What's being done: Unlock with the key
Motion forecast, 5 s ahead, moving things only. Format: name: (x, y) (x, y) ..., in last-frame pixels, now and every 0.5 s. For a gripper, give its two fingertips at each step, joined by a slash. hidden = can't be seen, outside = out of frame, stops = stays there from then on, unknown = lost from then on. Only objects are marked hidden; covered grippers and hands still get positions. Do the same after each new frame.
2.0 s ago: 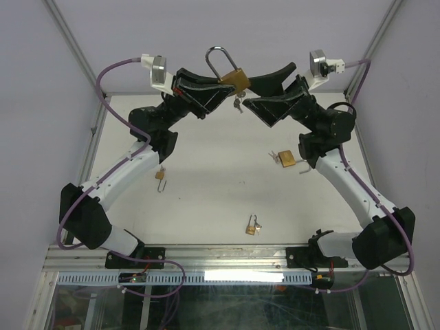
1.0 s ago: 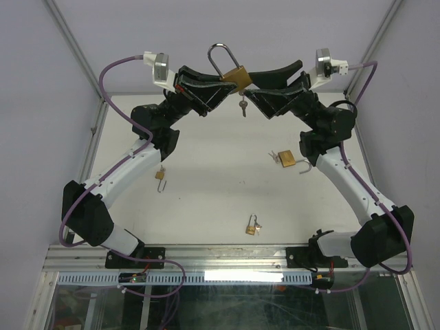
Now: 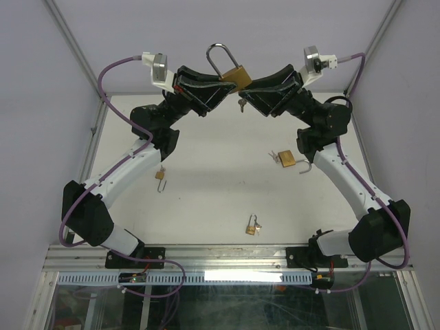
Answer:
large long-shackle brass padlock: (232, 72) (230, 72) (228, 76) (226, 87) (232, 87) (233, 86) (232, 87) (233, 99) (233, 102) (227, 94) (226, 93)
large silver keys on a ring: (242, 100) (242, 102) (243, 105) (243, 114) (243, 113) (243, 115) (244, 116) (252, 119) (254, 114) (247, 103) (246, 104)
robot's left gripper: (235, 79)/(236, 81) (235, 78)/(236, 81) (233, 83)/(233, 86) (231, 94)/(230, 98) (237, 94)/(236, 97) (238, 95)/(238, 98) (238, 95)/(237, 98) (240, 93)/(239, 104) (239, 99)/(239, 101) (230, 88)/(230, 90) (230, 88)/(230, 90)
robot's right gripper: (241, 90)/(241, 83) (240, 87)/(240, 87) (237, 92)/(237, 91) (233, 102)/(233, 102) (235, 111)/(237, 96) (240, 101)/(243, 91) (240, 99)/(241, 96) (246, 101)/(246, 98) (247, 102)/(247, 99) (252, 104)/(255, 93) (246, 99)/(247, 90)

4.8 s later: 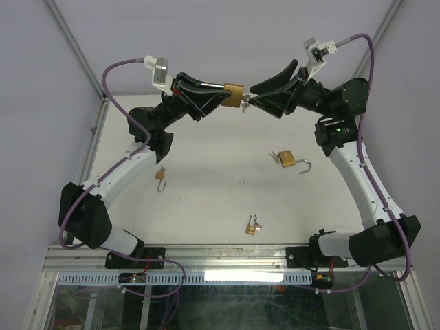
large long-shackle brass padlock: (226, 93) (226, 93) (226, 93) (226, 93) (225, 93) (231, 101) (233, 104) (233, 103) (237, 103) (242, 102) (243, 108)
large silver keys on a ring: (246, 102) (246, 109) (246, 108) (245, 107) (246, 107) (251, 114) (252, 120) (252, 120) (255, 120) (260, 121) (262, 124)
robot's left gripper: (230, 88)/(230, 90) (231, 88)/(231, 91) (231, 89)/(231, 91) (230, 88)/(230, 92) (230, 90)/(230, 94) (237, 99)/(237, 102) (238, 100)/(237, 103) (238, 100)/(238, 103) (238, 97)/(239, 104) (222, 94)/(223, 99) (222, 99)/(222, 106)
robot's right gripper: (249, 98)/(251, 88) (243, 98)/(243, 96) (242, 97)/(242, 97) (240, 93)/(240, 93) (240, 94)/(240, 94) (243, 116)/(247, 103) (236, 114)/(237, 104) (231, 114)/(231, 110) (235, 113)/(236, 110) (244, 109)/(244, 106) (244, 116)/(245, 113)

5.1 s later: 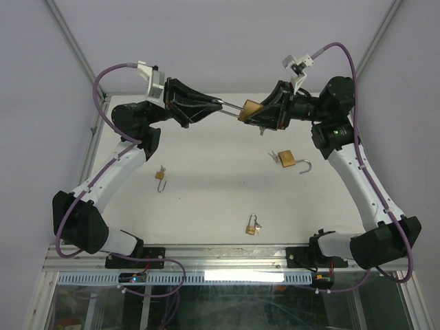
large long-shackle brass padlock: (243, 110) (252, 118) (260, 126) (258, 136) (252, 147) (247, 158) stops
large silver keys on a ring: (263, 125) (268, 131) (273, 138) (270, 148) (265, 159) (259, 170) hidden hidden hidden (259, 171) (259, 171)
robot's left gripper: (222, 102)/(222, 105) (221, 112)/(219, 134) (212, 115)/(211, 147) (201, 123)/(211, 145) (199, 124)/(210, 144) (198, 122)/(210, 143) (196, 127)/(207, 148) (193, 137)/(204, 157) (192, 139)/(204, 160) (193, 142)/(204, 162) (194, 142)/(205, 162)
robot's right gripper: (245, 118)/(245, 115) (245, 116)/(246, 114) (261, 117)/(265, 116) (249, 157)/(253, 157) (244, 157)/(246, 158) (248, 151)/(261, 162) (255, 176)/(264, 177) (256, 221)/(264, 221) (245, 217)/(257, 217) (244, 228)/(257, 228) (246, 234)/(256, 234)

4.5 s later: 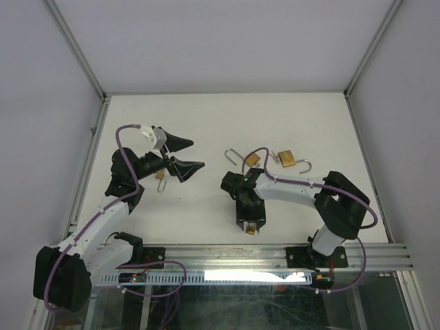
small brass padlock: (251, 226) (245, 223) (239, 220) (232, 212) (223, 201) (218, 197) (215, 197) hidden hidden (194, 195) (189, 191)
robot's left gripper: (193, 142)/(204, 162) (194, 142)/(205, 162) (194, 143)/(205, 161) (189, 154)/(202, 165) (197, 149)/(195, 174) (212, 183)/(203, 195) (216, 189)/(211, 194) (213, 193)/(212, 194) (197, 192)/(196, 193) (186, 202)/(187, 203) (186, 190)/(187, 190)
robot's right gripper: (244, 228)/(257, 228) (246, 234)/(256, 234) (237, 225)/(244, 222) (233, 214)/(238, 210) (227, 209)/(230, 205) (221, 209)/(224, 205) (218, 208)/(221, 204) (219, 208)/(221, 204) (233, 190)/(243, 180) (242, 176)/(256, 168) (246, 173)/(261, 165)

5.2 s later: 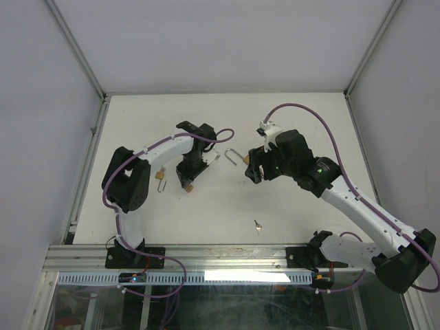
small silver keys on a ring: (258, 227) (258, 227) (258, 227) (258, 227) (258, 227) (260, 228) (260, 224) (255, 213) (234, 188) (223, 170) (222, 164)
robot's left gripper: (185, 188)/(186, 188) (182, 187)/(188, 192) (186, 169)/(201, 183) (202, 147)/(214, 168) (209, 144)/(221, 165) (211, 143)/(223, 164) (212, 143)/(223, 164) (217, 152)/(224, 174) (225, 164)/(227, 186) (227, 161)/(228, 176) (228, 158)/(229, 170)
robot's right gripper: (246, 172)/(262, 165) (245, 173)/(260, 166) (253, 198)/(267, 196) (255, 220)/(268, 218) (256, 226)/(266, 226) (259, 227)/(264, 227) (263, 224)/(263, 224) (255, 211)/(255, 211) (236, 186)/(236, 186) (224, 165)/(224, 165) (224, 156)/(224, 156)

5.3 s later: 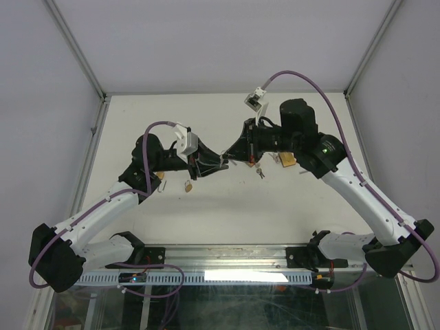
small silver keys on a ring: (222, 160) (225, 161) (227, 159) (226, 156) (219, 149) (214, 142) (215, 141) (215, 144) (216, 147) stops
robot's left gripper: (228, 161)/(229, 165) (228, 162)/(228, 163) (226, 162)/(226, 163) (226, 158)/(226, 159) (213, 134)/(213, 135) (211, 127)/(211, 128) stops
robot's right gripper: (224, 155)/(224, 155) (226, 156)/(226, 156) (230, 158)/(230, 158) (226, 162)/(231, 158) (228, 145)/(239, 141) (210, 130)/(216, 131) (209, 137)/(212, 136) (216, 142)/(218, 141) (209, 141)/(213, 141) (209, 145)/(210, 145) (210, 146)/(210, 146)

